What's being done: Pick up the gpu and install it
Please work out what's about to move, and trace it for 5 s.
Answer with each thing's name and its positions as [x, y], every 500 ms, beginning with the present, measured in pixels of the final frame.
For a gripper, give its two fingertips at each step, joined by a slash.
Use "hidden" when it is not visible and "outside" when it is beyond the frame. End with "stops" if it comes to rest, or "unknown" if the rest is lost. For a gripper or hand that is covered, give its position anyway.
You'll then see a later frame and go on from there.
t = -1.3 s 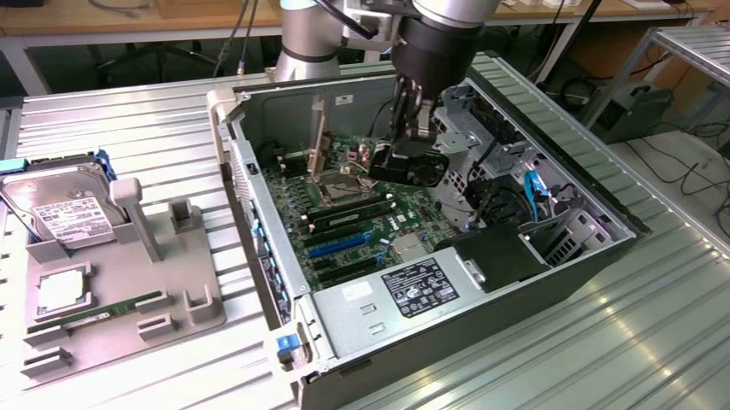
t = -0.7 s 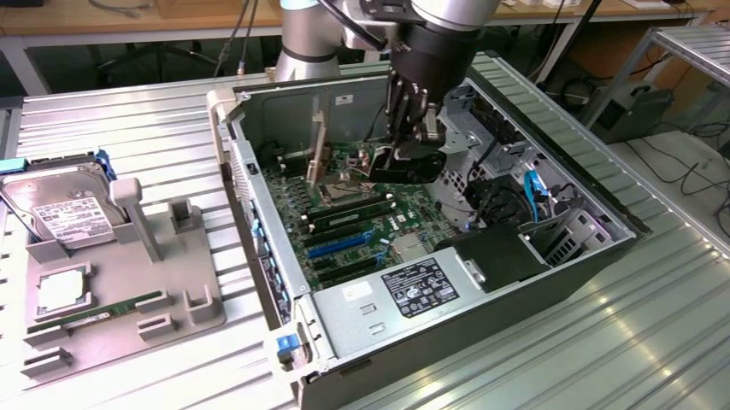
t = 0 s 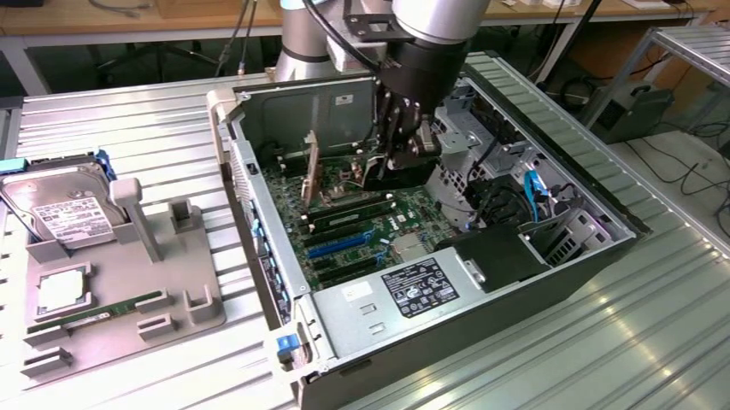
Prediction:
graphics card with black cooler: [371, 170] [353, 192] [340, 212] [336, 225] [336, 228] [336, 231] stops
black two-finger gripper: [403, 167]/[400, 161] [383, 191]/[380, 184] [369, 212]/[365, 205] [363, 226]/[359, 219] [362, 229]/[358, 223] [361, 232]/[358, 225] stops

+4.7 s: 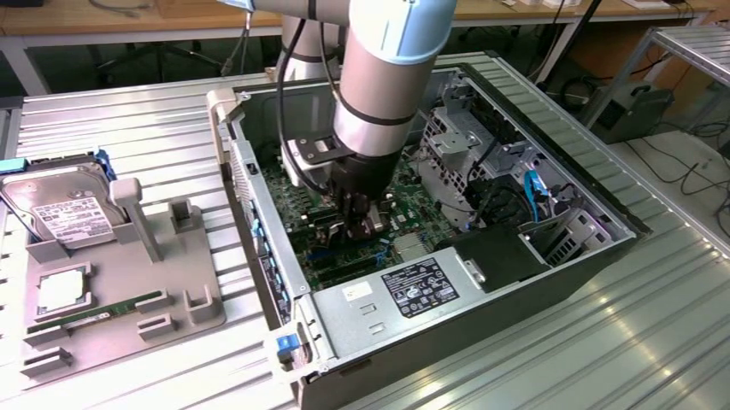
black two-finger gripper: [360, 237]/[355, 225] [357, 233]/[352, 222] [354, 228]/[349, 219] [350, 224]/[346, 216] [347, 220]/[343, 213] [346, 221]/[343, 215] [346, 223]/[343, 216] [346, 224]/[343, 218] [346, 225]/[343, 220] [345, 221]/[343, 216] [345, 217]/[342, 212]

